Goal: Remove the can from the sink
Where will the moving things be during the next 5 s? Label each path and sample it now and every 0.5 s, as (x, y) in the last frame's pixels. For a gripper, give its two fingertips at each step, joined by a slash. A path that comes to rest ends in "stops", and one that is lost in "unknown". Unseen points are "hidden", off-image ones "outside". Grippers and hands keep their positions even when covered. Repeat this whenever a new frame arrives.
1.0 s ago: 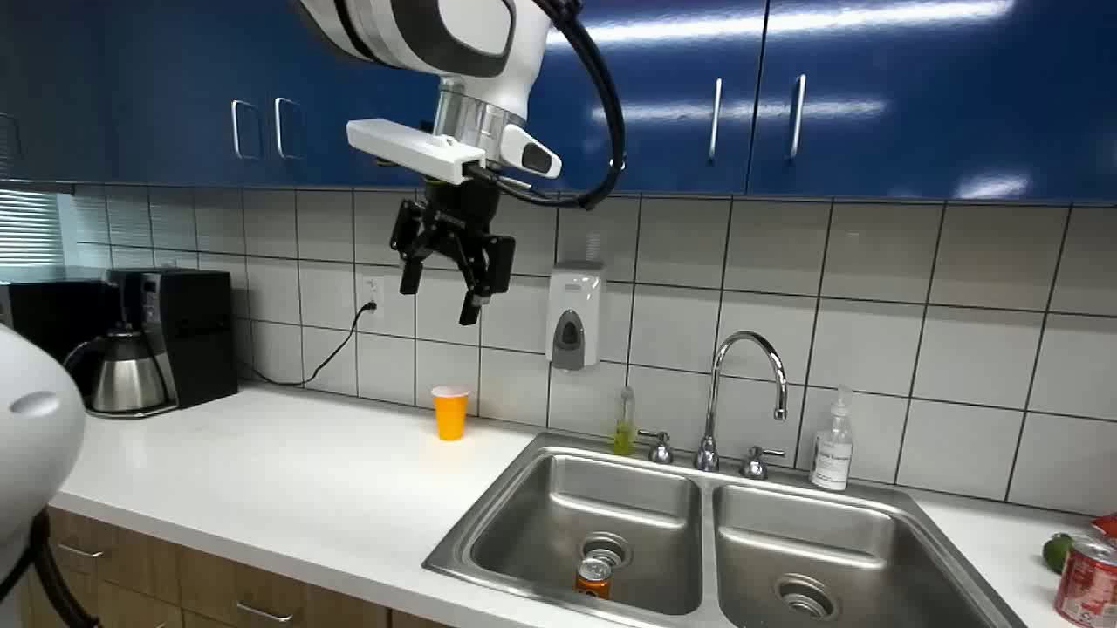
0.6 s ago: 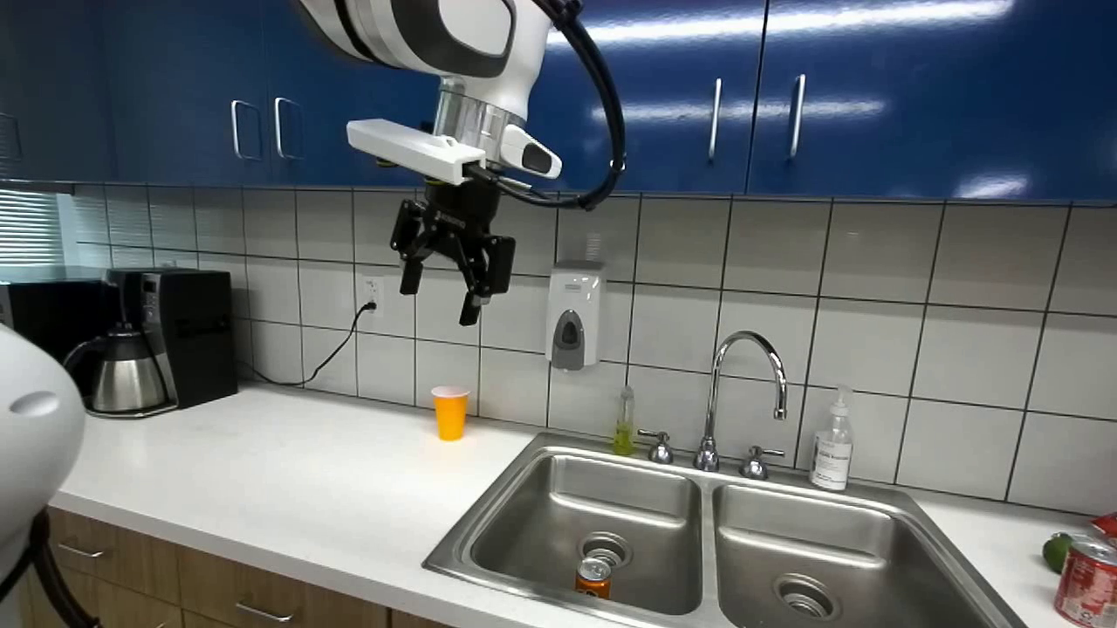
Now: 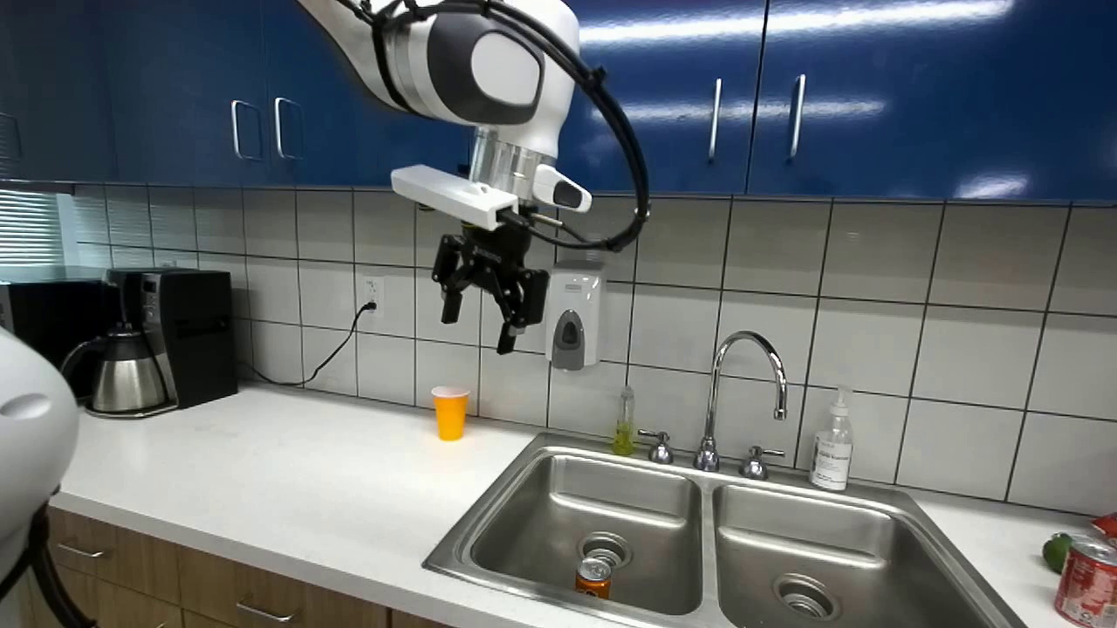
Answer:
orange soda can: (592, 590) (592, 590) (592, 590) (592, 590) (592, 590) (592, 590) (592, 590) (592, 590) (590, 588) (588, 583) (588, 543)
gripper: (504, 350)/(450, 323) (566, 426)/(517, 398) (607, 470)/(559, 446) (607, 497)/(562, 474) (613, 527)/(568, 503) (618, 561)/(572, 536) (617, 578)/(571, 554) (615, 593)/(568, 570) (610, 599)/(574, 581) (603, 594)/(572, 579) (603, 544)/(573, 531)

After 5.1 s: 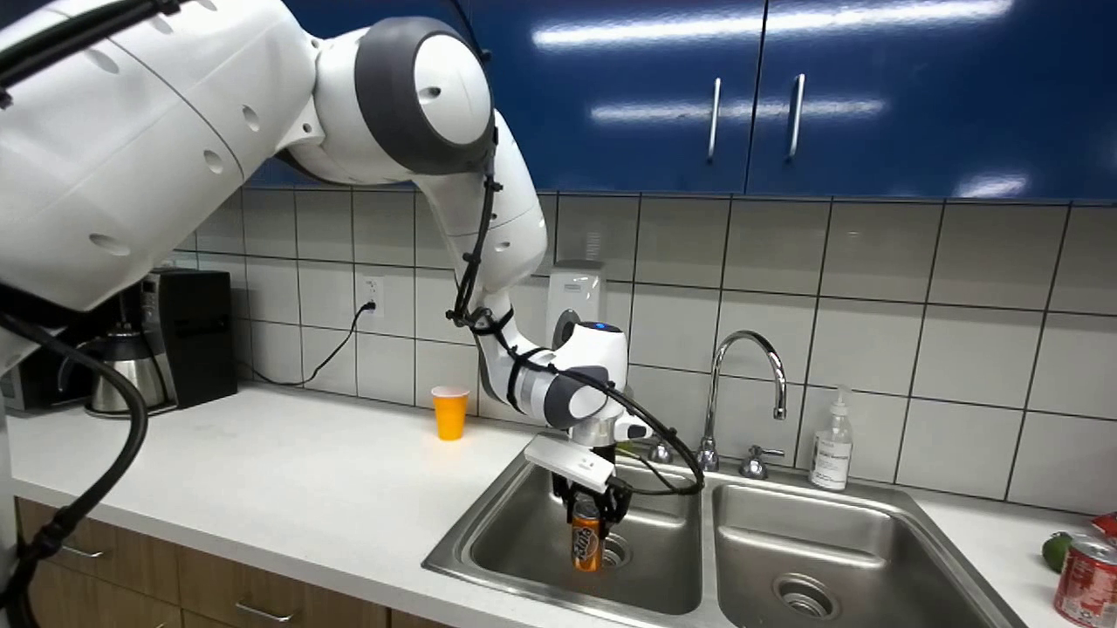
orange soda can: (588, 537) (564, 500) (518, 464) (456, 457) (420, 471) (413, 493) (407, 508) stops
gripper: (603, 537)/(573, 524) (582, 499)/(551, 487) (540, 461)/(509, 450) (471, 452)/(437, 444) (437, 464)/(402, 458) (434, 492)/(399, 486) (426, 500)/(391, 495) (433, 499)/(381, 491) (439, 478)/(386, 470) (436, 450)/(383, 443) (433, 439)/(379, 433)

